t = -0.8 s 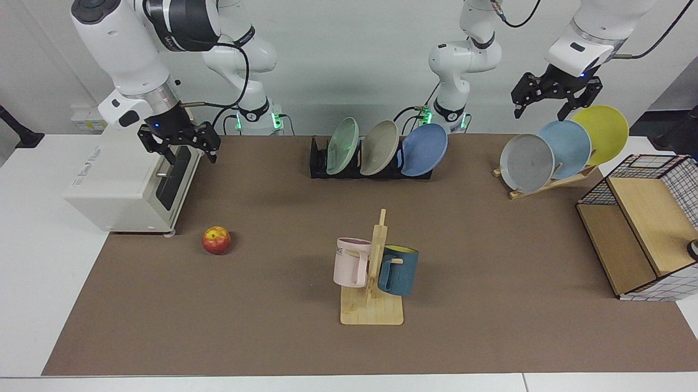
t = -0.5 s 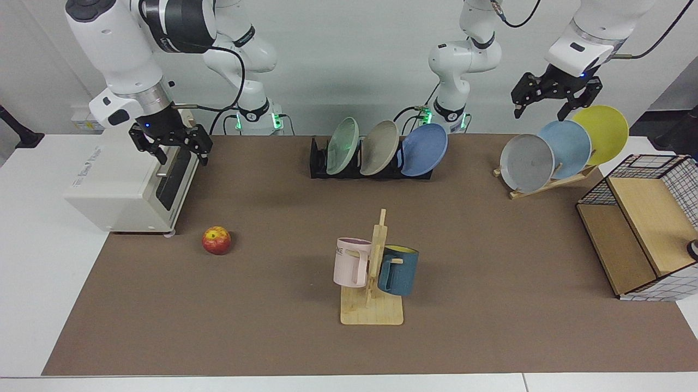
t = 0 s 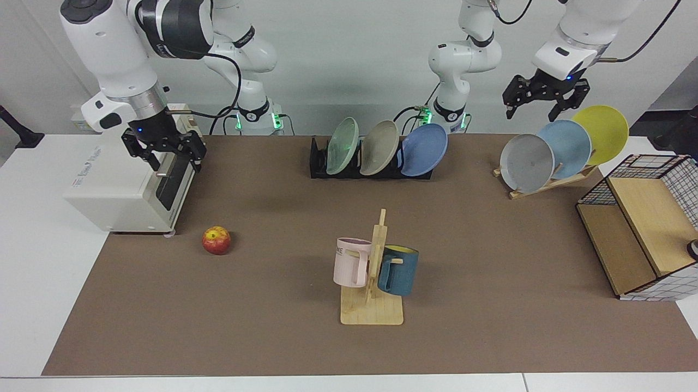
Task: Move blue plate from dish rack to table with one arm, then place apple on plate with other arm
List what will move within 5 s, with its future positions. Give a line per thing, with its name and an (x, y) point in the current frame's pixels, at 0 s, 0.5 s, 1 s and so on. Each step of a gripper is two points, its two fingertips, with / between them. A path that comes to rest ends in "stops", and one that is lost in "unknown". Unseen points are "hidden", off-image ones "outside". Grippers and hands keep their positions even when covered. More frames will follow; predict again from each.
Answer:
red apple: (217, 241) (217, 241) (217, 241) (216, 241) (215, 241) (212, 242) (212, 220) (215, 191) (239, 191) (268, 191) (311, 194)
blue plate: (422, 150) (422, 150) (422, 150) (421, 150) (424, 149) (440, 153) (420, 182) (391, 205) (374, 209) (365, 213) (365, 215)
robot's left gripper: (510, 117)/(550, 119) (458, 127)/(491, 132) (438, 144)/(466, 149) (433, 144)/(448, 147) (441, 144)/(444, 145) (467, 145)/(470, 145) (446, 177)/(448, 178) (413, 203)/(415, 204) (389, 206)/(394, 208) (396, 208)/(410, 212) (456, 186)/(476, 189)
robot's right gripper: (159, 169)/(198, 171) (156, 203)/(194, 205) (177, 237)/(212, 239) (200, 244)/(232, 243) (205, 244)/(233, 244) (204, 248)/(228, 247) (202, 225)/(229, 224) (205, 193)/(234, 194) (225, 196)/(253, 196) (254, 195)/(281, 195) (297, 197)/(323, 197)

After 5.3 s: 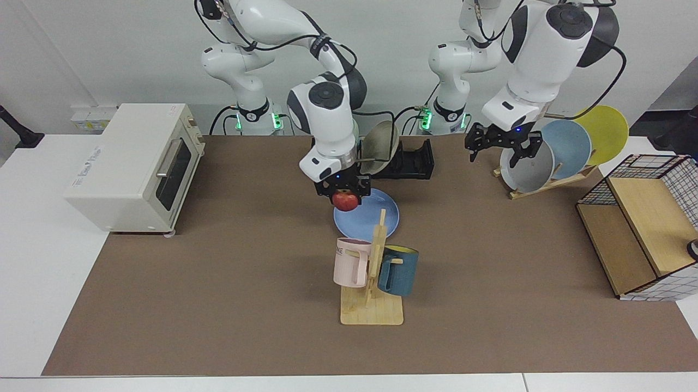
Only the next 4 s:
red apple: (346, 198) (359, 210) (361, 211) (367, 209) stops
robot's left gripper: (473, 160)/(510, 165) (479, 145)/(518, 150) (486, 146)/(525, 150) (494, 141)/(532, 145) (498, 139)/(536, 144) stops
robot's right gripper: (335, 203)/(359, 203) (348, 215)/(371, 216) (350, 215)/(373, 216) (355, 211)/(382, 211) (339, 214)/(369, 216) (254, 202)/(288, 204) (191, 186)/(227, 189) (175, 175)/(212, 177) (164, 165)/(201, 167)

